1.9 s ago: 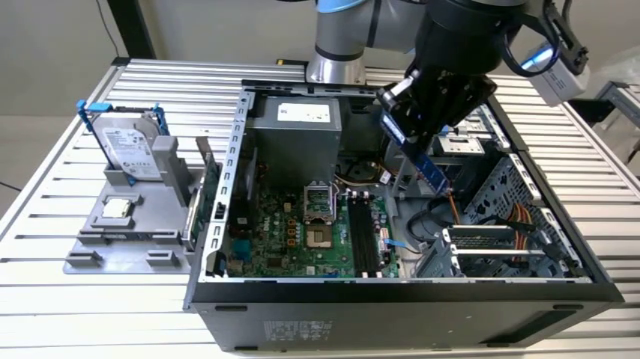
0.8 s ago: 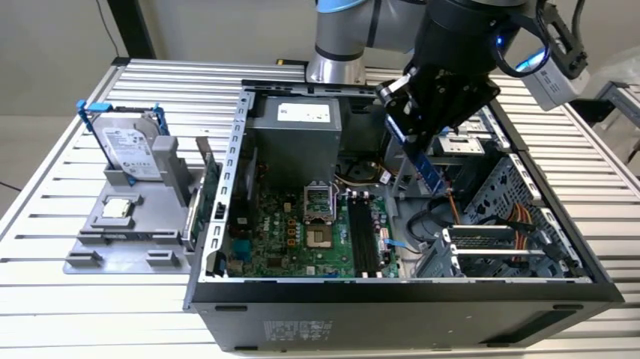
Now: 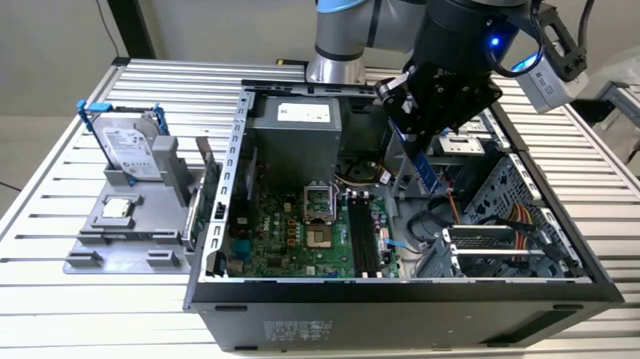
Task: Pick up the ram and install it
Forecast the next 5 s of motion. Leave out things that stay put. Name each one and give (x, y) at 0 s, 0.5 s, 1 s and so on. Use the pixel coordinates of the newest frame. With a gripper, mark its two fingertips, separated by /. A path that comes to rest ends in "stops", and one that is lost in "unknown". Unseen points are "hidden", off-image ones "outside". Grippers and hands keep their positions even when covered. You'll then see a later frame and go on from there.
RAM stick: (413, 154) (413, 154) (413, 154) (413, 154) (413, 155) (414, 158) (415, 161) (414, 163) stops
gripper: (413, 152)/(413, 152) (413, 152)/(413, 152) (413, 152)/(413, 152) (413, 152)/(413, 152) (413, 153)/(413, 153) (414, 156)/(414, 156) (415, 158)/(415, 158) (415, 161)/(415, 161) (415, 163)/(415, 163) stops

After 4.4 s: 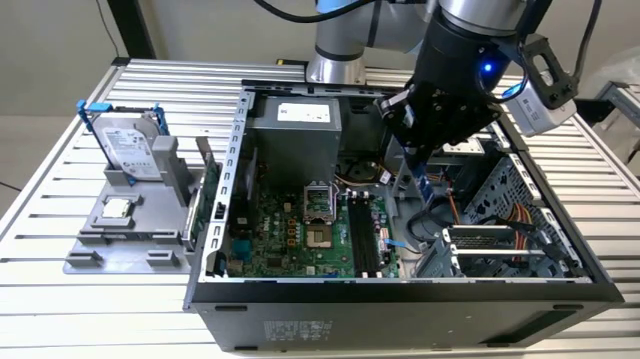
RAM stick: (412, 166) (412, 167) (412, 168) (411, 169) (411, 170) (410, 172) (409, 173) (408, 174) stops
gripper: (414, 164)/(414, 164) (413, 166)/(413, 166) (413, 167)/(413, 167) (412, 169)/(412, 169) (411, 171)/(411, 171) (411, 173)/(411, 173) (410, 174)/(410, 174) (409, 176)/(409, 176) stops

